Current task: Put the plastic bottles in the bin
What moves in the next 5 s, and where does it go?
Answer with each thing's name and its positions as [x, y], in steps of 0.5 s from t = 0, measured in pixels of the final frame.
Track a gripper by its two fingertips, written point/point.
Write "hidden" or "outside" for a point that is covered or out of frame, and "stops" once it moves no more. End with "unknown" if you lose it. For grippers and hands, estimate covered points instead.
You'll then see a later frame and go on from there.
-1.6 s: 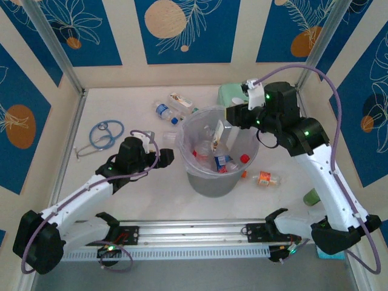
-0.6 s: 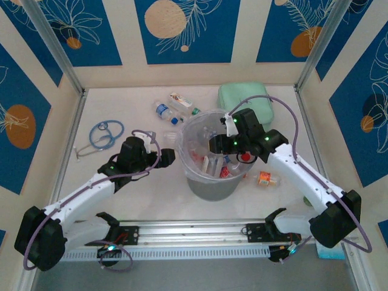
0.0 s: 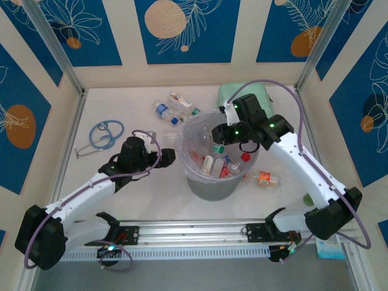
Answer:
orange-label bottle: [262, 178] [262, 178] [262, 178] [262, 178] [262, 178] [263, 175] [271, 163] [291, 127] [260, 139] [229, 151] [204, 160]
robot's left gripper: [155, 152]/[173, 152] [156, 154]/[174, 153] [156, 153]/[173, 152] [157, 152]/[173, 151] [156, 154]/[173, 152] [156, 154]/[173, 152] [155, 155]/[172, 152] [154, 158]/[171, 155] [150, 158]/[167, 153] [145, 159]/[161, 150] [145, 162]/[161, 152]
robot's right gripper: [214, 136]/[221, 135] [218, 120]/[233, 119] [296, 130]/[311, 151] [279, 159]/[286, 181] [271, 166]/[276, 188] [272, 167]/[275, 181] [281, 158]/[283, 169] [308, 116]/[314, 126] [244, 97]/[252, 98] [206, 145]/[213, 143] [201, 149]/[208, 150]

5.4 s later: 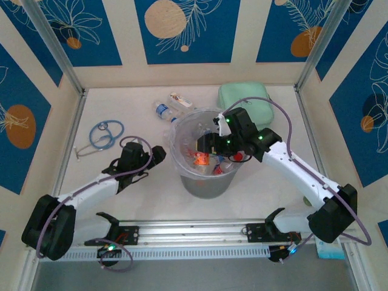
white-label bottle with green neck band: [210, 159] [210, 159] [210, 158] [210, 158] [215, 154] stops
blue-label bottle with white cap: [184, 138] [184, 138] [184, 138] [184, 138] hidden hidden hidden hidden [167, 154] stops
robot's left gripper: [146, 162]/[162, 152] [145, 160]/[160, 150] [149, 149]/[165, 141] [151, 149]/[168, 143] [154, 144]/[171, 138] [161, 128]/[179, 131] [171, 132]/[184, 138] [169, 141]/[179, 146] [148, 160]/[161, 161] [139, 157]/[158, 157] [149, 167]/[165, 167]
robot's right gripper: [199, 147]/[211, 149] [208, 127]/[227, 124] [241, 121]/[253, 120] [249, 120]/[251, 120] [266, 119]/[267, 119] [261, 114]/[280, 119] [262, 111]/[279, 117] [262, 113]/[278, 118] [260, 110]/[275, 117] [256, 109]/[269, 116] [257, 108]/[270, 116]

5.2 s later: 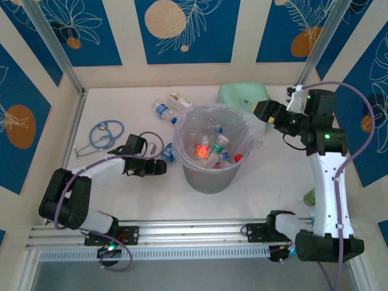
grey bin with plastic liner: [213, 147] [213, 147] [213, 147] [213, 147] [213, 147] [213, 147] [213, 147] [213, 147] [209, 148] [204, 149] [203, 149]
white-label bottle with green neck band: [215, 153] [215, 153] [215, 153] [215, 153] [215, 153] [215, 153] [215, 153] [214, 154] [210, 156] [205, 157] [205, 158]
orange-label bottle: [202, 153] [202, 153] [202, 153] [202, 153] [202, 153] [202, 153] [202, 153] [202, 153] [198, 154] [194, 158] [192, 161]
blue-label bottle with white cap: [166, 156] [156, 139] [132, 112] [141, 108] [144, 106] [151, 105] [163, 104] [199, 112] [221, 120] [214, 123] [208, 127]
robot's left gripper: [151, 171]/[165, 170] [139, 156]/[152, 156] [125, 134]/[137, 134] [136, 130]/[146, 131] [140, 129]/[149, 130] [147, 129]/[155, 129] [146, 129]/[160, 130] [155, 132]/[169, 133] [169, 134]/[185, 138] stops
robot's right gripper: [256, 108]/[269, 116] [249, 98]/[261, 103] [177, 82]/[188, 77] [143, 88]/[157, 82] [146, 86]/[154, 83] [147, 81]/[155, 79] [156, 78]/[159, 77] [240, 62]/[246, 60] [231, 94]/[237, 94] [222, 96]/[227, 96] [217, 102]/[221, 102]

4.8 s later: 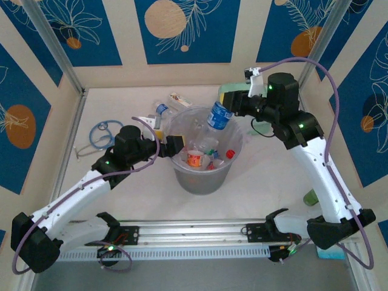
blue-label bottle with white cap: [215, 123] [198, 133] [208, 137] [198, 152] stops
small blue-label bottle with blue cap: [165, 112] [165, 112] [165, 112] [165, 112] [165, 112] [165, 112] [165, 112] [165, 112] [159, 108] [152, 103] [145, 101]
robot's left gripper: [167, 134]/[184, 138] [165, 134]/[182, 137] [165, 134]/[182, 137] [165, 134]/[182, 137] [164, 134]/[181, 137] [147, 126]/[167, 127] [145, 130]/[161, 121] [158, 124]/[171, 112] [165, 119]/[174, 109] [162, 121]/[168, 115] [143, 106]/[151, 103]
robot's right gripper: [222, 96]/[228, 96] [204, 106]/[208, 105] [211, 107]/[216, 106] [193, 134]/[198, 132] [188, 135]/[197, 132] [198, 125]/[206, 123] [200, 125]/[209, 123] [241, 131]/[252, 131] [243, 135]/[254, 136] [250, 134]/[261, 136] [248, 119]/[258, 120]

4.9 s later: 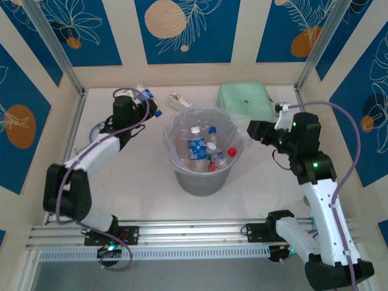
grey bin with plastic liner: [203, 150] [203, 150] [203, 150] [203, 150] [203, 150] [200, 149] [185, 150] [174, 152] [169, 153] [163, 154] [161, 155]
white-label bottle with green neck band: [206, 161] [206, 161] [206, 161] [206, 161] [206, 161] hidden hidden hidden hidden [162, 156] [162, 156]
blue-label bottle with white cap: [198, 151] [198, 151] [198, 151] [198, 151] [198, 151] [194, 150] [179, 154] [168, 158] [164, 160] [160, 162] [159, 163]
small blue-label bottle with blue cap: [147, 99] [142, 107] [146, 112] [151, 117] [200, 107] [209, 133] [195, 148] [183, 150] [178, 152] [173, 154] [172, 155]
robot's left gripper: [145, 108]/[153, 104] [135, 121]/[145, 123] [144, 133]/[152, 136] [141, 128]/[157, 136] [148, 127]/[163, 133] [159, 130]/[176, 137] [151, 130]/[170, 135] [114, 136]/[136, 134] [120, 132]/[140, 130] [123, 133]/[142, 130] [124, 133]/[142, 130]
robot's right gripper: [250, 123]/[260, 124] [175, 106]/[190, 96] [142, 119]/[154, 110] [150, 110]/[157, 105] [208, 93]/[216, 88] [207, 131]/[214, 129] [194, 140]/[200, 138] [159, 142]/[168, 138] [176, 118]/[193, 109] [217, 129]/[231, 125] [217, 141]/[235, 135]

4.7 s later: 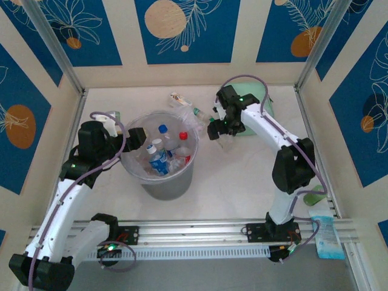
clear bottle with green markings: [221, 135] [222, 138] [225, 144] [228, 156] [228, 157] [228, 146] [229, 110] [177, 132] [164, 144] [162, 153] [164, 157]
robot's left gripper: [123, 133]/[142, 130] [124, 133]/[142, 130] [124, 133]/[142, 131] [124, 132]/[143, 129] [124, 132]/[142, 130] [124, 132]/[142, 130] [127, 130]/[144, 126] [132, 125]/[147, 120] stops
robot's right gripper: [215, 137]/[233, 131] [218, 142]/[235, 135] [225, 150]/[237, 147] [223, 149]/[242, 145] [218, 140]/[228, 137] [223, 137]/[227, 136] [239, 82]/[243, 81] [176, 106]/[177, 103] [158, 121]/[159, 117] [158, 140]/[159, 136] [154, 151]/[155, 146]

